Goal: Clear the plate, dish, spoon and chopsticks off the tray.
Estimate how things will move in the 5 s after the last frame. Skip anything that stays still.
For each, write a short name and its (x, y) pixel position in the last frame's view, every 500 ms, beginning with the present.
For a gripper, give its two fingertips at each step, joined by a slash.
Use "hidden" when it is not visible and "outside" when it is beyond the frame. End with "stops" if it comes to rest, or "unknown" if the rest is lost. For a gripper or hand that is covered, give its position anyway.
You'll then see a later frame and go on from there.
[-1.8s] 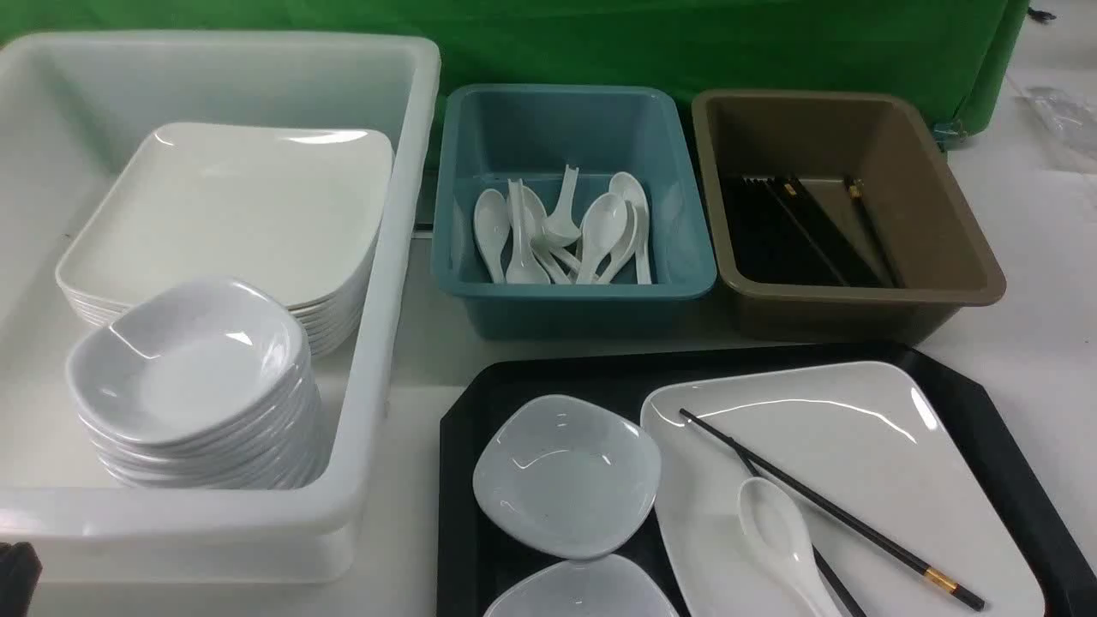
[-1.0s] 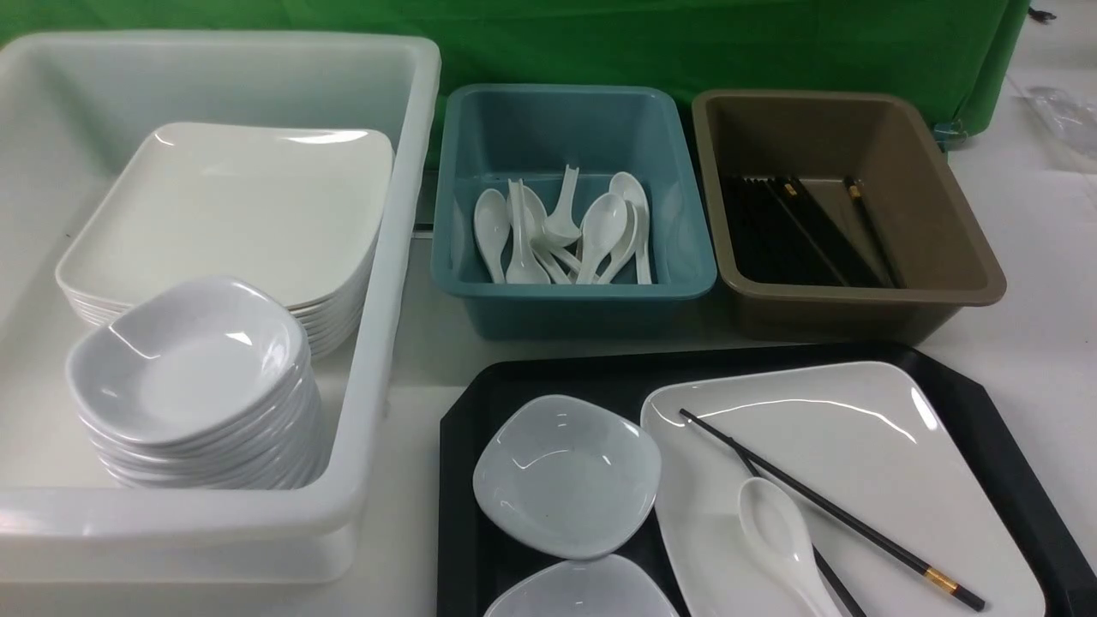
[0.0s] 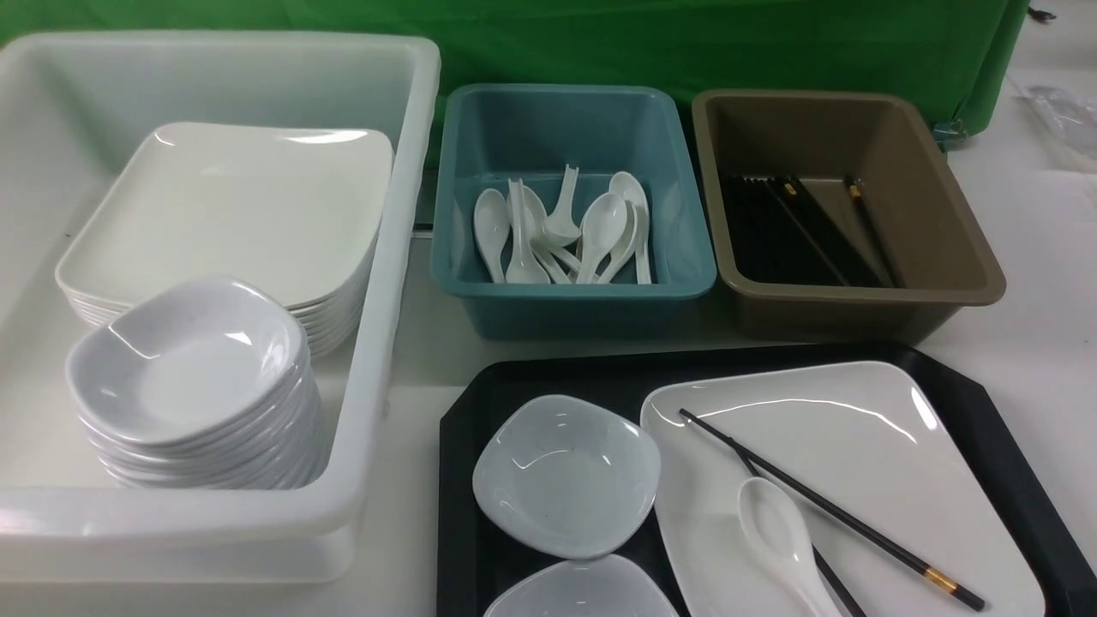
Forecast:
white soup spoon: (787, 548) (787, 548) (787, 548) (774, 516) (709, 356) (644, 196) (604, 112) (602, 145) stops
black chopstick with gold band: (833, 509) (833, 509) (833, 509) (833, 509) (833, 509) (833, 509) (833, 509) (833, 509) (833, 509) (833, 509) (831, 469)
robot's left gripper: outside (124, 448)/(124, 448) (127, 457)/(127, 457) (130, 452)/(130, 452) (132, 452)/(132, 452) (133, 451)/(133, 451) (133, 451)/(133, 451) (133, 446)/(133, 446) (136, 449)/(136, 449) stops
robot's right gripper: outside (902, 597)/(922, 582) outside/(847, 607) outside/(834, 606) outside (665, 380)/(684, 370) (552, 112)/(579, 107) (673, 156)/(687, 149) (832, 487)/(872, 454) (803, 584)/(866, 529) (833, 567)/(840, 561)

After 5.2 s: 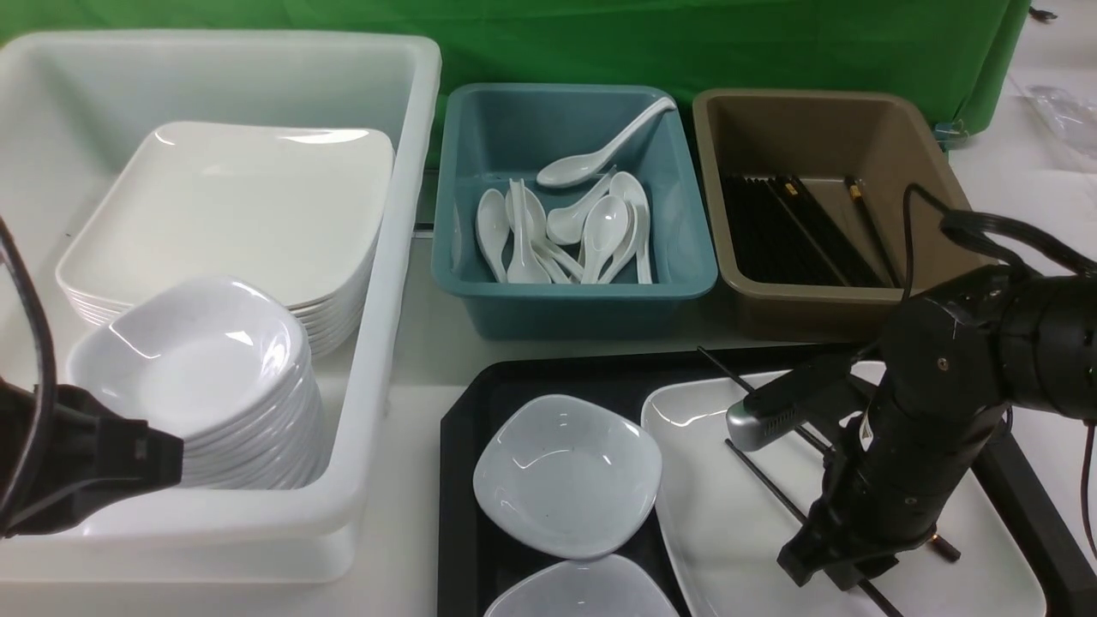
black chopstick with gold band: (830, 452) (830, 452) (830, 452) (848, 474) (853, 491) (848, 504) (843, 518) (819, 528) (878, 384) (847, 96) (826, 230)
black chopstick with gold band: (819, 533) (819, 533) (819, 533) (819, 533) (819, 533) (819, 533) (819, 533) (819, 533) (872, 387) (842, 98) (814, 230)
robot's left gripper: (141, 453)/(142, 453) (141, 453)/(142, 453) (141, 453)/(143, 453) (142, 456)/(143, 456) (143, 455)/(145, 455) (145, 455)/(146, 455) (145, 455)/(146, 455) (145, 455)/(146, 455) (150, 453)/(151, 453) (236, 534)/(237, 535) (266, 565)/(267, 566)
robot's right gripper: (829, 570)/(844, 558) (811, 514)/(871, 460) (814, 497)/(879, 451) (835, 498)/(879, 476) (890, 526)/(898, 521) (888, 593)/(926, 572) (852, 599)/(916, 562) (856, 604)/(871, 593) (878, 429)/(894, 419) (818, 84)/(835, 80) (797, 174)/(843, 164)

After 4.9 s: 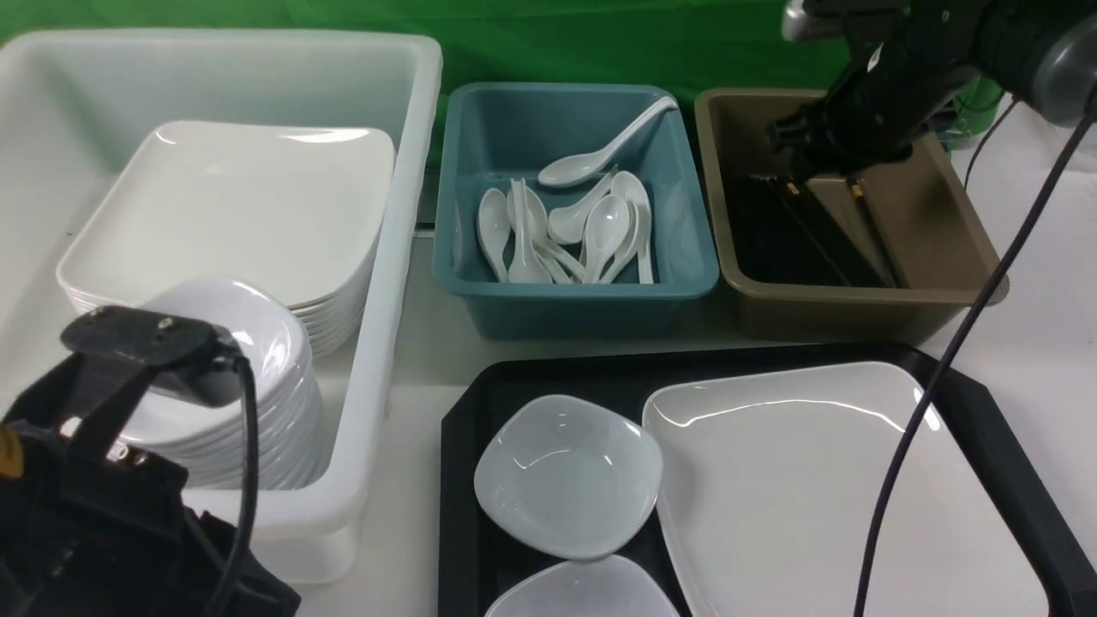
small white dish: (581, 614) (581, 614) (581, 614) (587, 614) (592, 614) (586, 587) (578, 554) (329, 391) (135, 285) (180, 355) (180, 355)
robot's left gripper: (261, 584)/(262, 585) (389, 476)/(390, 477) (507, 532)/(518, 542) (512, 537)/(564, 579) (523, 583)/(544, 598) (499, 563)/(501, 564) (522, 441)/(525, 443) (295, 198)/(298, 198) (19, 301)/(22, 300) outside/(13, 248) (361, 314)/(391, 329)
robot's right gripper: (787, 167)/(830, 159) (995, 27)/(998, 26) (1090, 271)/(1093, 270) outside outside outside outside outside outside stops

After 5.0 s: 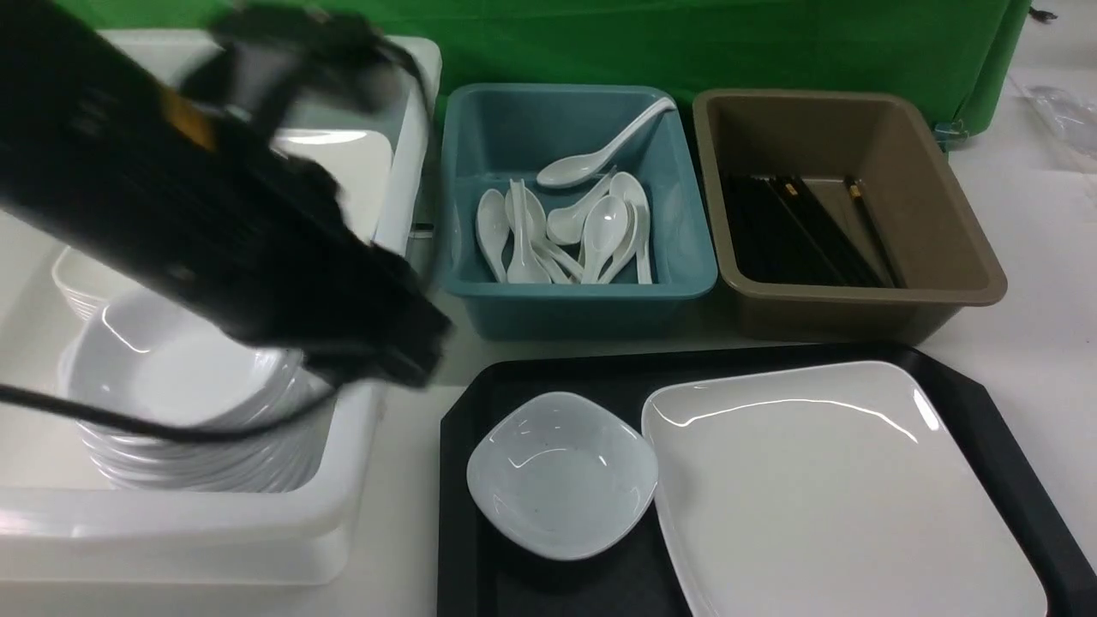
small white dish: (562, 475) (562, 475) (562, 475) (545, 479) (550, 365) (163, 277) (149, 327) (171, 344) stops
robot's left gripper: (361, 314)/(391, 329) (585, 478)/(632, 555) (591, 491)/(622, 553) (590, 503)/(598, 515) (645, 368)/(648, 370) (176, 116)/(180, 118) (208, 259)/(215, 262) (181, 169)/(285, 195) (513, 308)/(520, 309) (604, 365)/(641, 371) (611, 386)/(675, 400)

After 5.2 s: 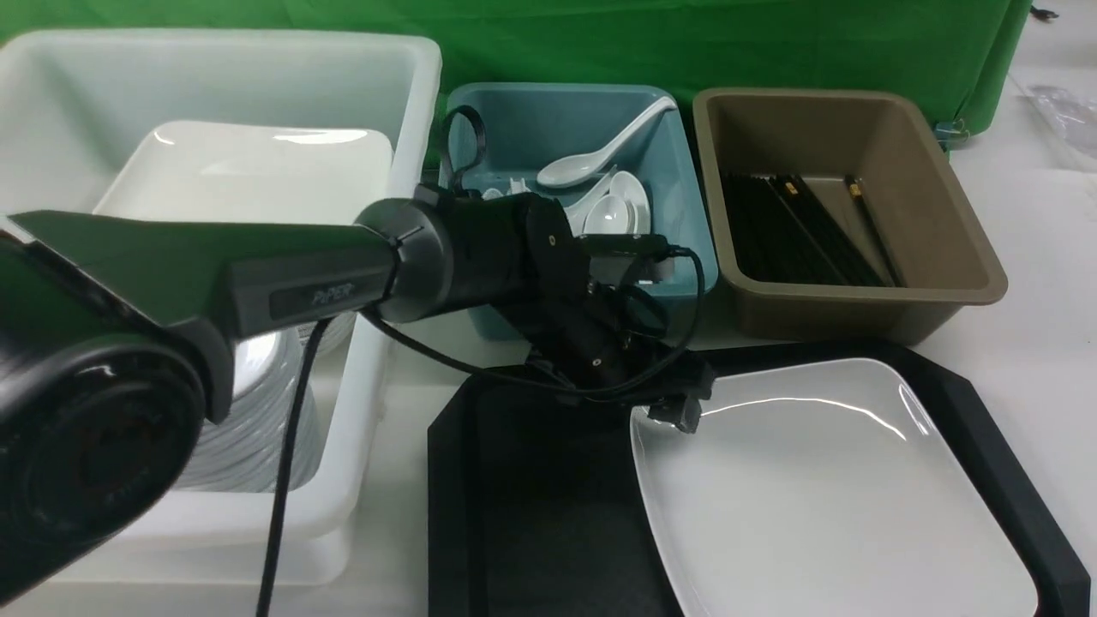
large white square plate: (823, 502) (852, 535) (833, 511) (763, 480) (699, 411) (682, 281) (435, 160) (146, 69) (178, 139) (230, 171) (225, 209)
robot's left gripper: (634, 394)/(690, 410) (682, 432)/(699, 437) (682, 377)/(688, 379) (637, 308)/(640, 309) (598, 215)/(600, 216) (541, 84)/(544, 85) outside outside outside (41, 205)/(53, 196) outside

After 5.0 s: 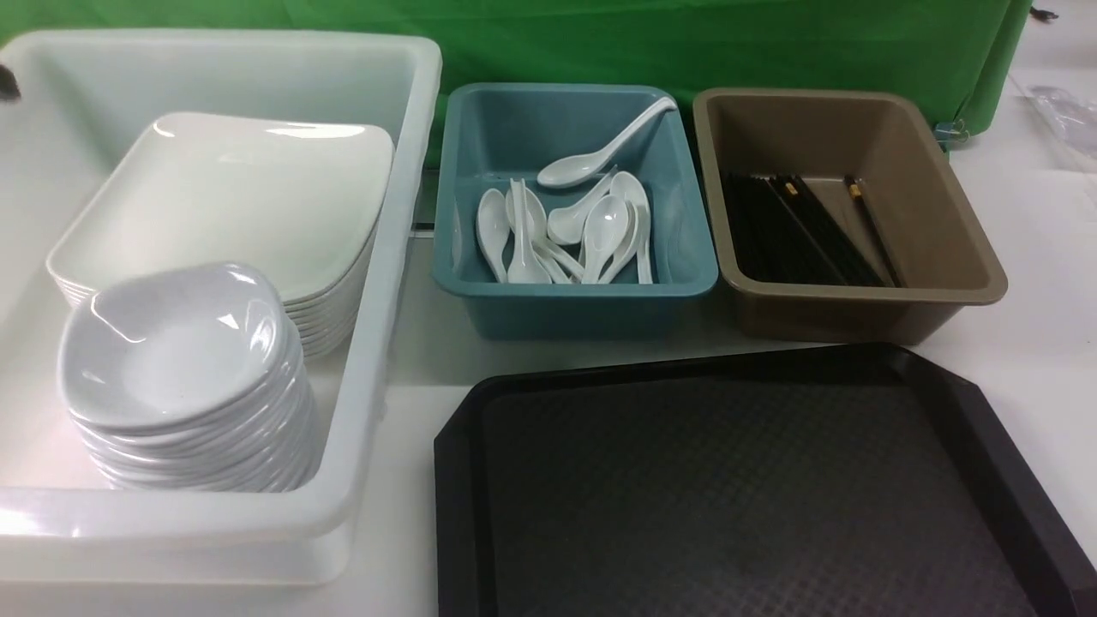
robot's left gripper: outside outside (117, 331)/(117, 331) (81, 459)/(82, 459) (75, 484)/(77, 485) (17, 553)/(20, 553) stops

